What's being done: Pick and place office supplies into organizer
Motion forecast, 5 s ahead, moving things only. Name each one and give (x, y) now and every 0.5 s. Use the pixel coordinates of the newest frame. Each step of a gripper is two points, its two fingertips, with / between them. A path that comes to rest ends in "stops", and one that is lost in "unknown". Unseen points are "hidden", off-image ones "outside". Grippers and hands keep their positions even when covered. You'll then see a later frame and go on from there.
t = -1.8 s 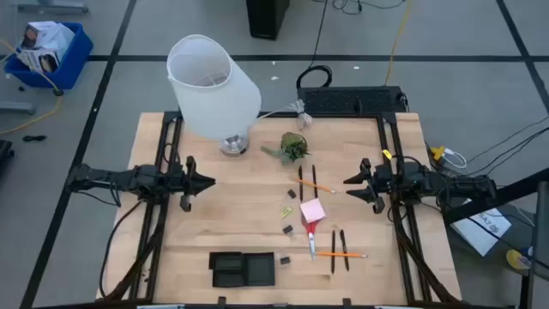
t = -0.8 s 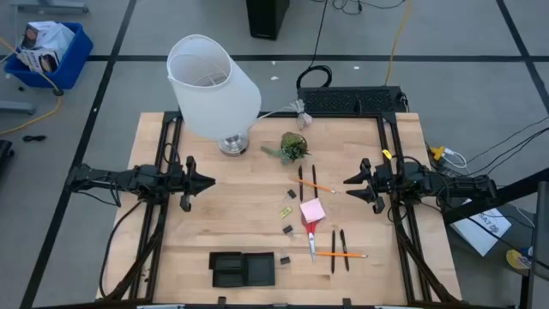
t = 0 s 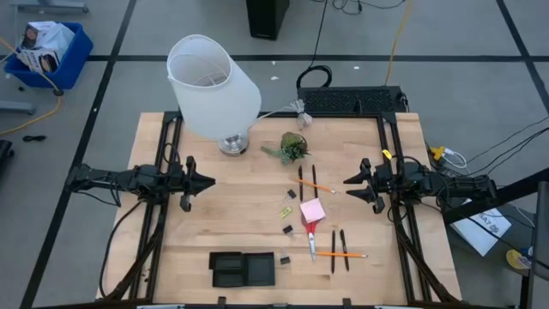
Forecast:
robot's right gripper: (345, 194)/(342, 185) (345, 194)/(342, 185) (347, 191)/(344, 183) (353, 168)/(349, 166) (356, 172)/(350, 171) (346, 247)/(345, 244) (359, 269)/(360, 267) (357, 265)/(358, 263) (357, 261)/(358, 253) (357, 264)/(356, 252) (323, 257)/(323, 247)

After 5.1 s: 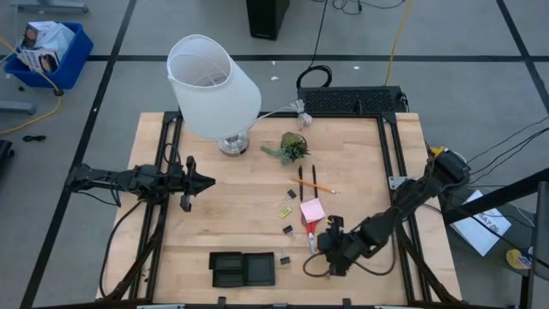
orange pencil: hidden hidden hidden hidden hidden (314, 257) (284, 233) (246, 233) (225, 246) (222, 249) (219, 261)
robot's right gripper: (320, 255)/(320, 245) (319, 260)/(319, 250) (319, 258)/(319, 248) (319, 255)/(319, 249) (319, 253)/(319, 252) (303, 247)/(303, 246) (266, 217)/(266, 216) (231, 226)/(231, 224) (210, 241)/(210, 239) (206, 243)/(205, 240) (206, 243)/(205, 238)

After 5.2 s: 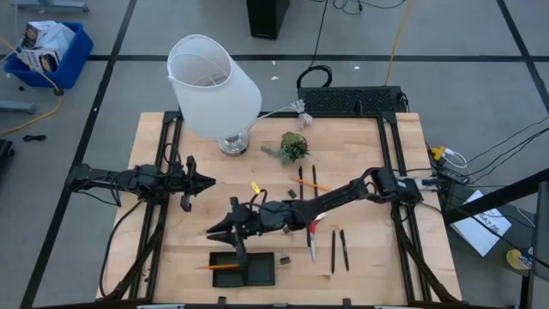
orange pencil: (314, 185) (314, 185) (314, 185) (314, 185) (314, 185) (314, 185) (314, 185) (314, 185) (314, 191) (308, 190) (287, 181)
robot's right gripper: (207, 238)/(207, 233) (250, 211)/(253, 202) (281, 195)/(285, 184) (291, 185)/(294, 175) (290, 182)/(294, 171) (291, 185)/(294, 174) (291, 187)/(294, 176) (298, 188)/(301, 181) (294, 188)/(294, 187) (286, 184)/(286, 183) (266, 182)/(266, 181)

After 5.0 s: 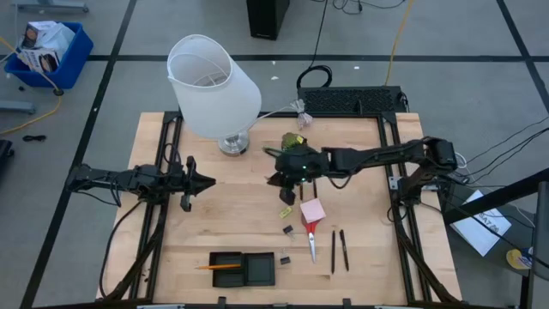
orange pencil: (287, 181) (259, 211) (239, 244) (223, 250) (225, 258) (218, 264) stops
robot's right gripper: (266, 182)/(266, 181) (249, 203)/(248, 201) (228, 234)/(228, 232) (211, 244)/(210, 241) (213, 246)/(212, 243) (231, 208)/(232, 205) (277, 189)/(279, 187) (294, 203)/(296, 200) (301, 195)/(305, 190) (316, 198)/(322, 193) (319, 204)/(325, 199)

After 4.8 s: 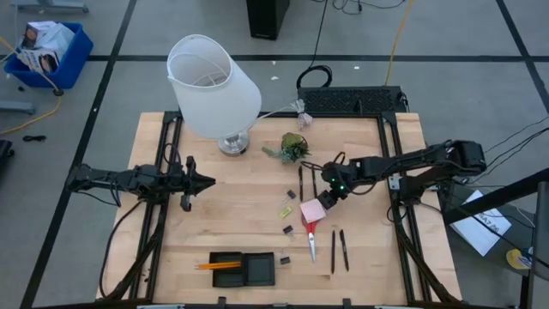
pink sticky note pad: (312, 210) (312, 210) (312, 210) (311, 211) (306, 213) (298, 215) (294, 232) (289, 249) (258, 262) (259, 269) (260, 268)
robot's right gripper: (321, 203)/(326, 199) (315, 203)/(319, 199) (313, 201)/(317, 197) (313, 204)/(317, 201) (308, 200)/(309, 200) (297, 200)/(297, 200) (292, 215)/(292, 215) (287, 236)/(287, 236) (262, 251)/(262, 251) (262, 258)/(262, 258) (260, 260)/(263, 258)

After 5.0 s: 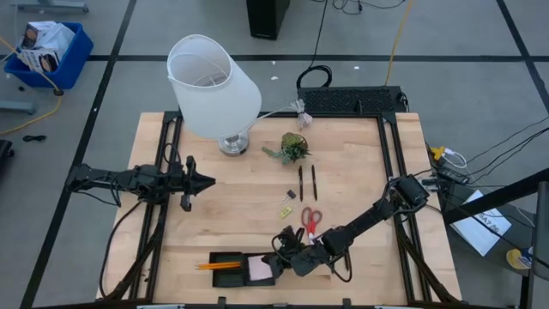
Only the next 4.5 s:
red-handled scissors: (311, 232) (311, 232) (311, 232) (311, 232) (311, 232) (311, 232) (308, 233) (305, 233) (303, 230) (280, 215)
robot's right gripper: (260, 260)/(263, 258) (257, 251)/(261, 247) (294, 222)/(297, 217) (320, 221)/(323, 216) (315, 216)/(318, 211) (316, 213)/(319, 207) (317, 216)/(320, 211) (320, 216)/(320, 215) (305, 208)/(306, 207) (282, 193)/(282, 192)

